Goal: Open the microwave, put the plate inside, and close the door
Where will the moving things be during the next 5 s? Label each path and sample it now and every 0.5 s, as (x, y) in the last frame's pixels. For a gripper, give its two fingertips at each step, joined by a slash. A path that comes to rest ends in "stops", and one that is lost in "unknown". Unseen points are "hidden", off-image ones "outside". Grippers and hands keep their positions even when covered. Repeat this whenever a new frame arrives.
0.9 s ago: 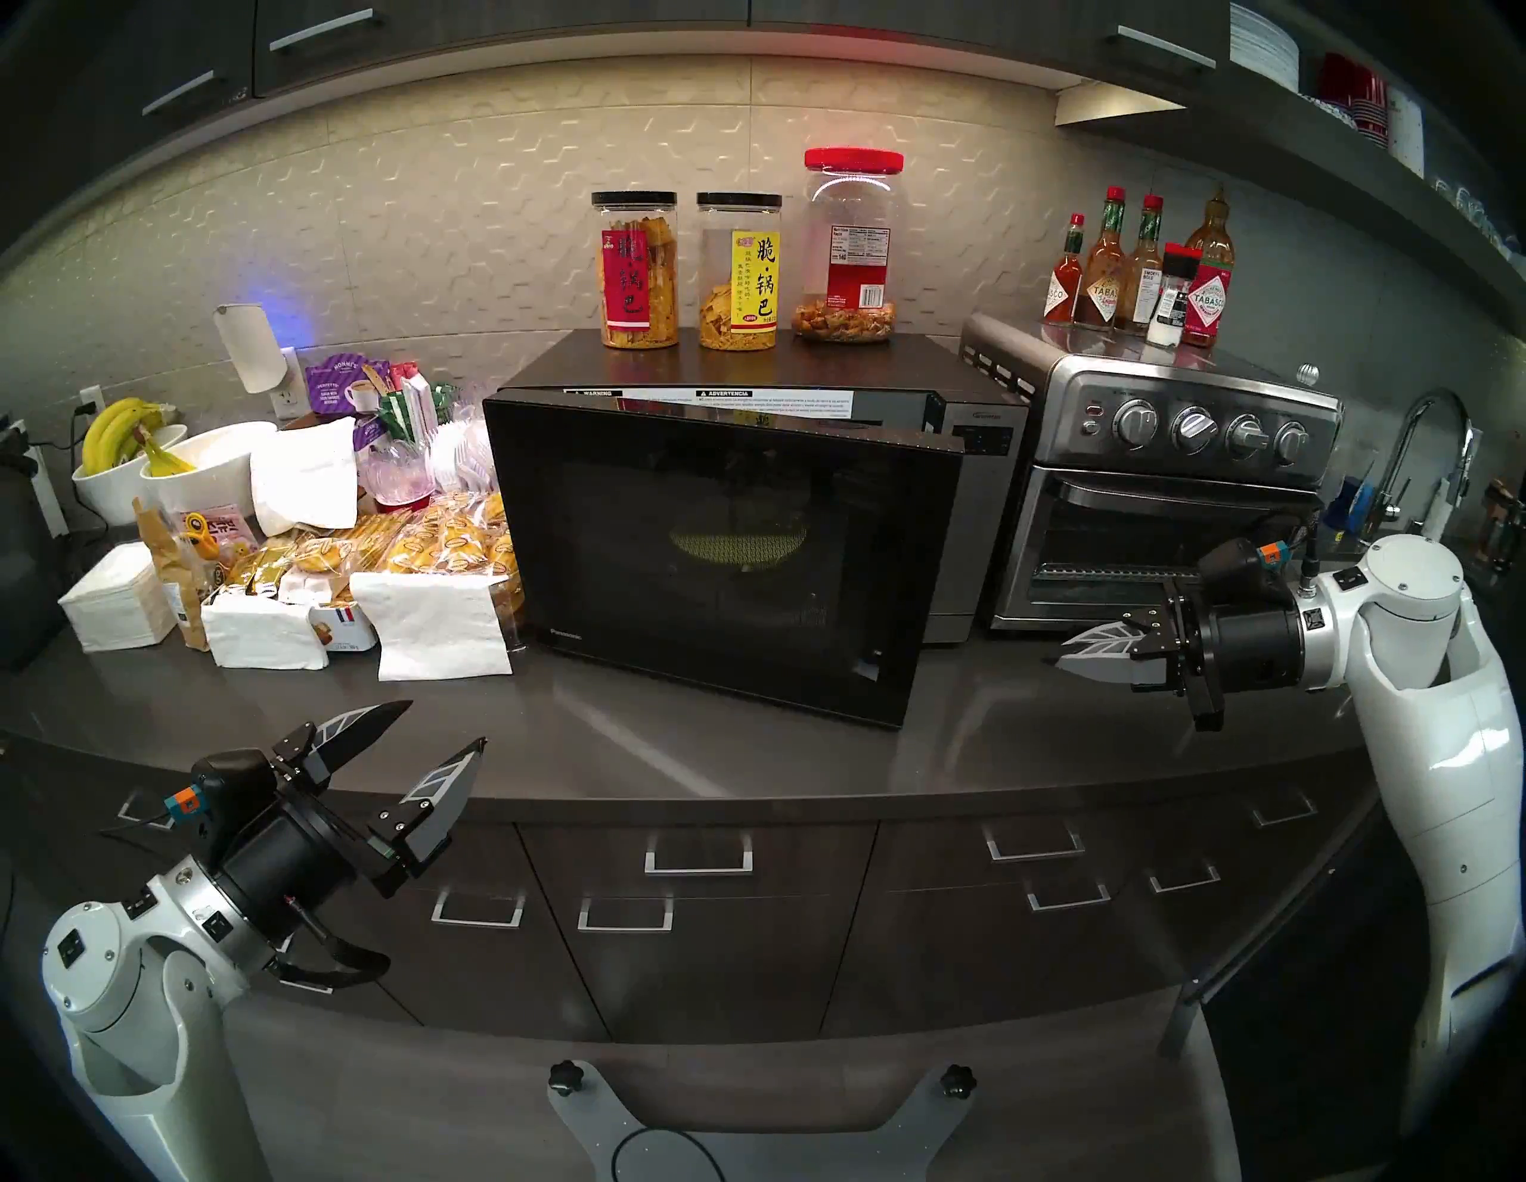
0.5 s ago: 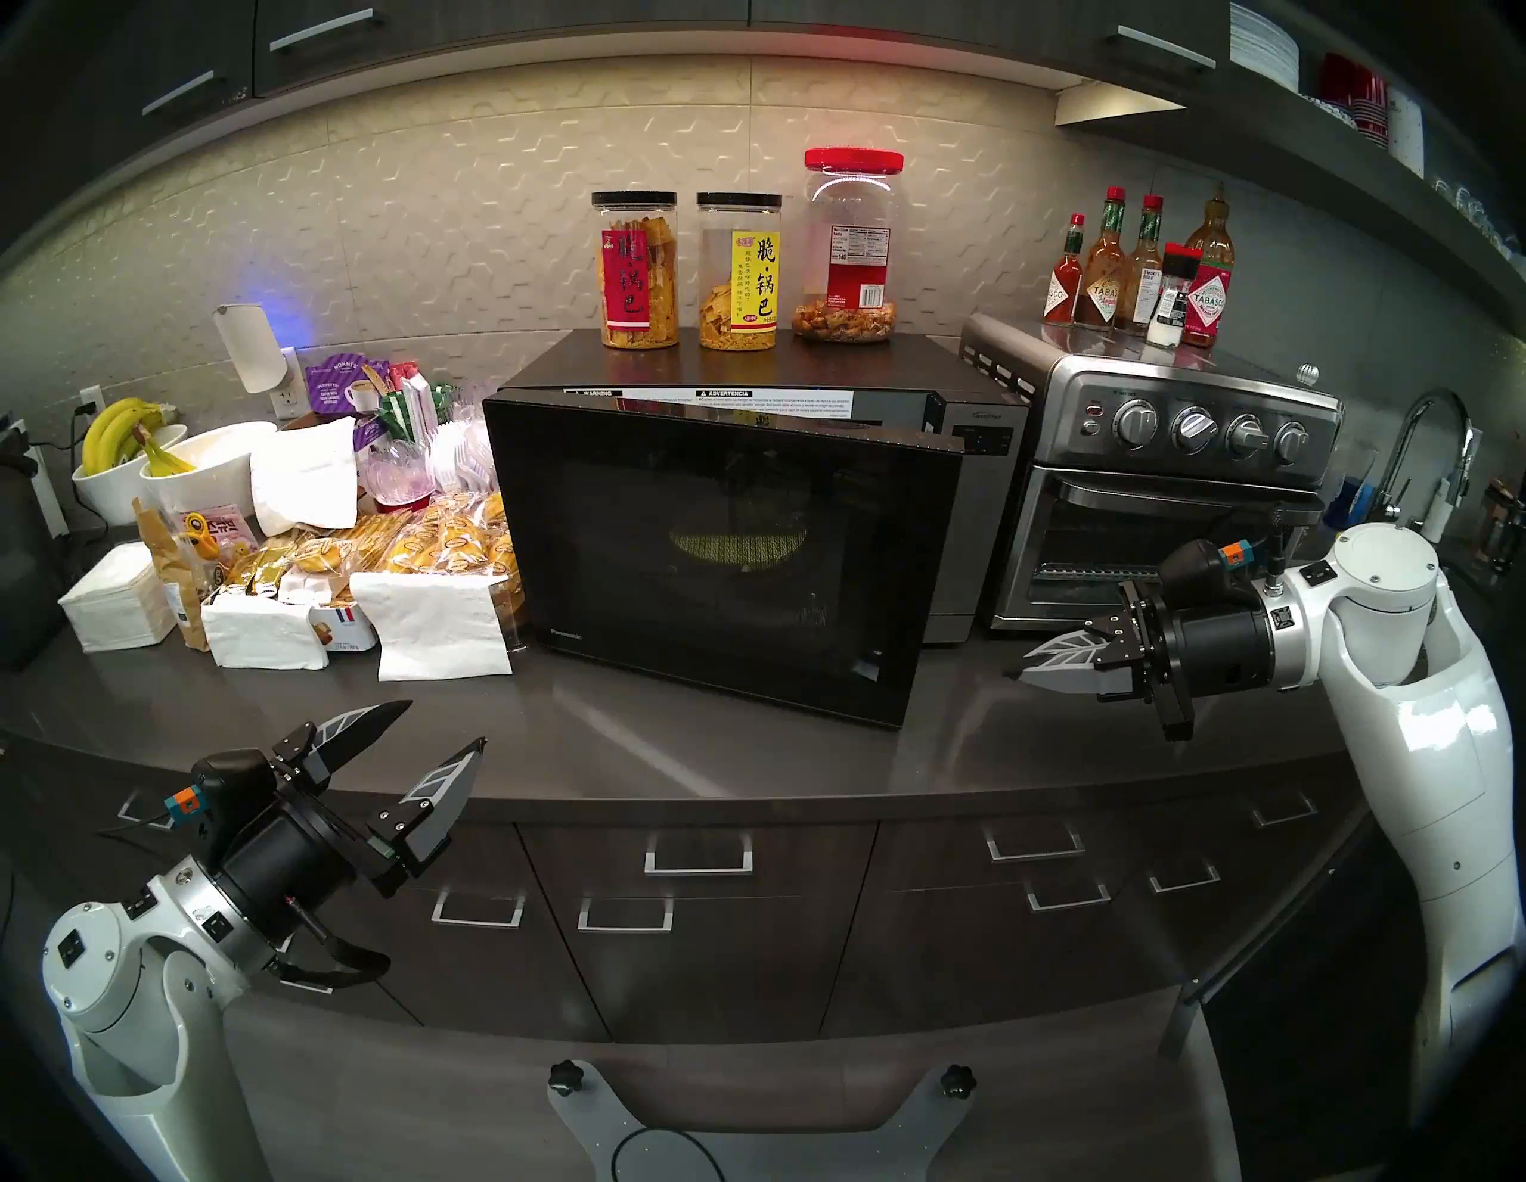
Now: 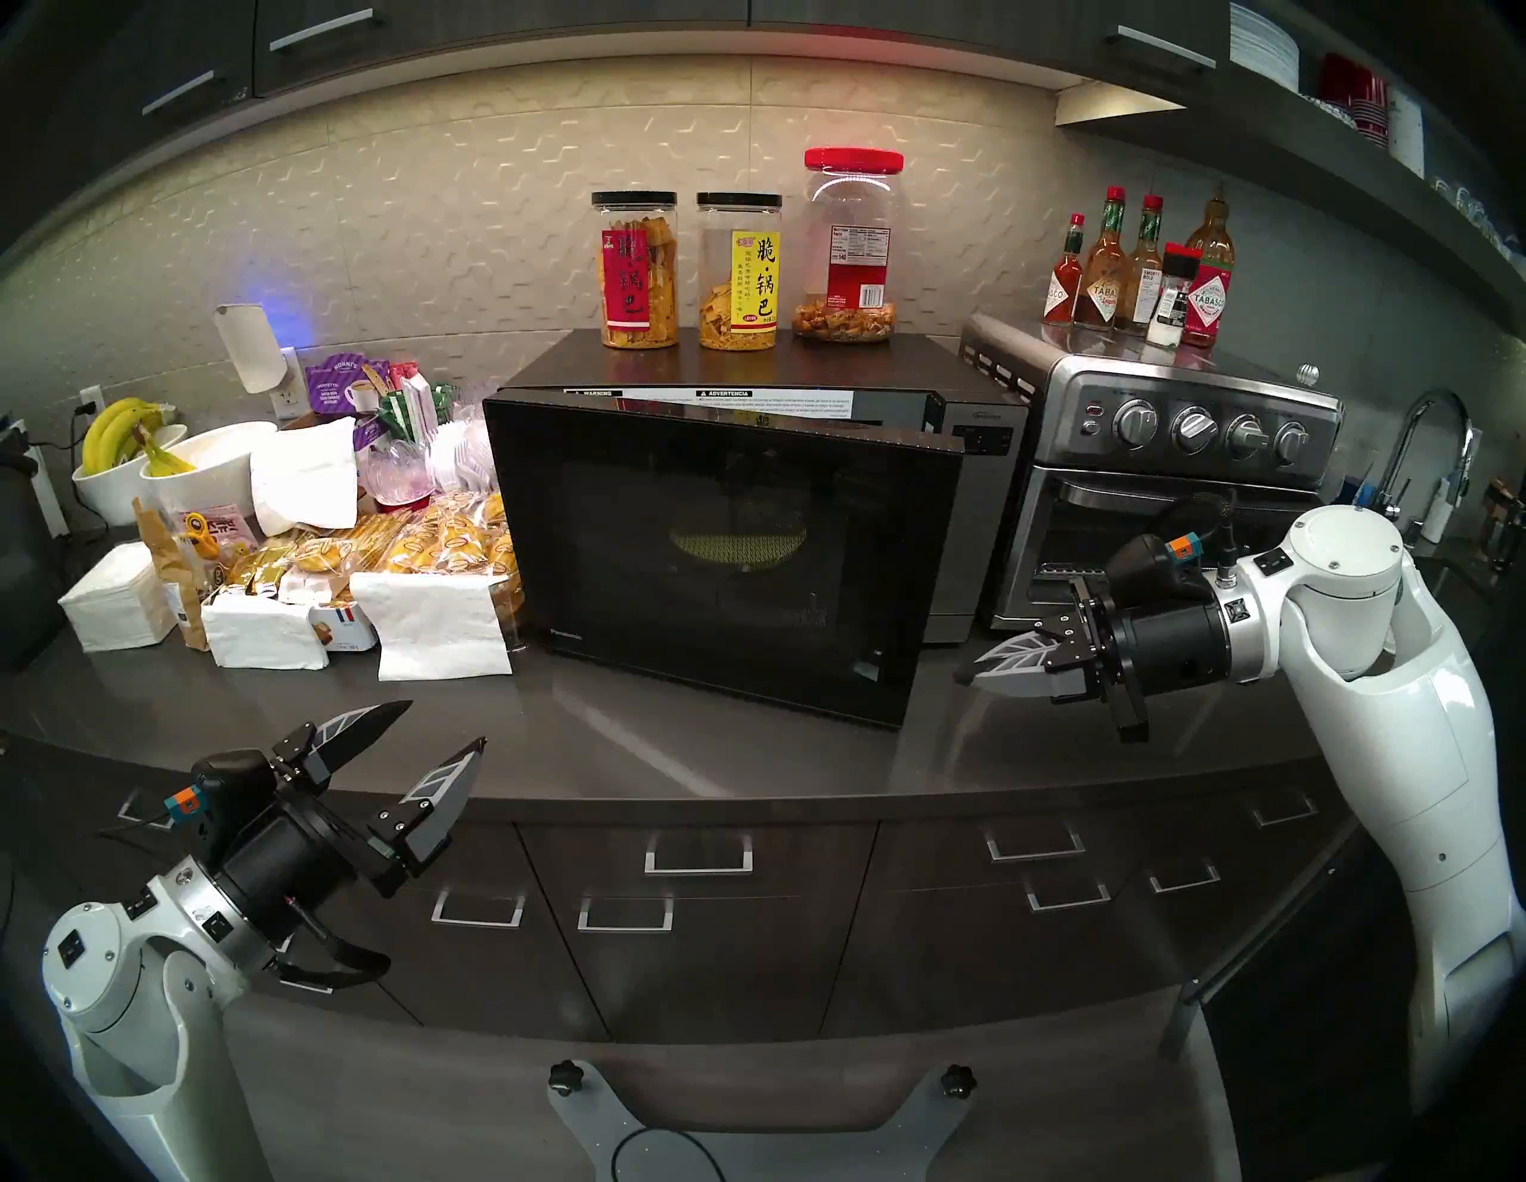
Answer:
robot's right gripper: (966, 680)/(967, 683) (922, 673)/(923, 675) (890, 652)/(889, 655) (881, 611)/(880, 613) (879, 602)/(878, 605) (876, 603)/(875, 605) (878, 599)/(876, 602) (882, 574)/(881, 576) (879, 557)/(878, 559) (870, 553)/(869, 555) (887, 546)/(886, 548)

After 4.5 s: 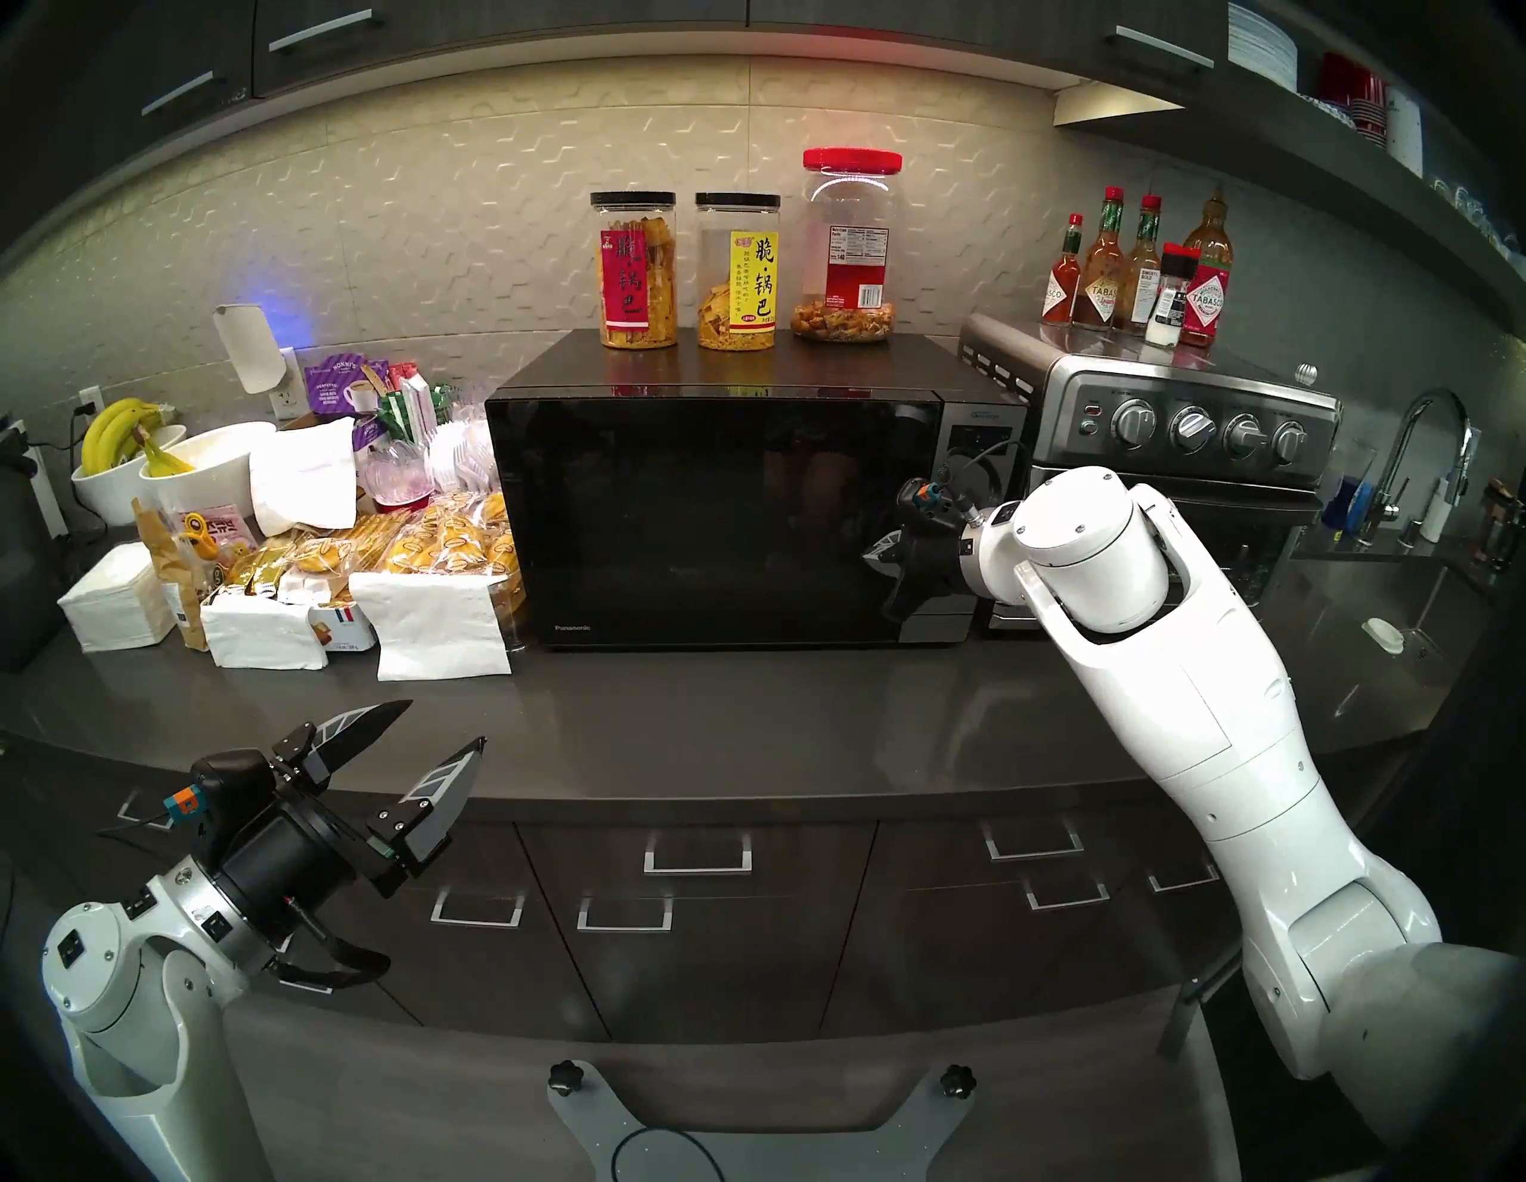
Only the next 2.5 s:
robot's right gripper: (870, 553)/(869, 555) (887, 546)/(886, 548) (944, 560)/(942, 562) (977, 572)/(976, 574) (1002, 557)/(981, 606) (1006, 561)/(988, 612)

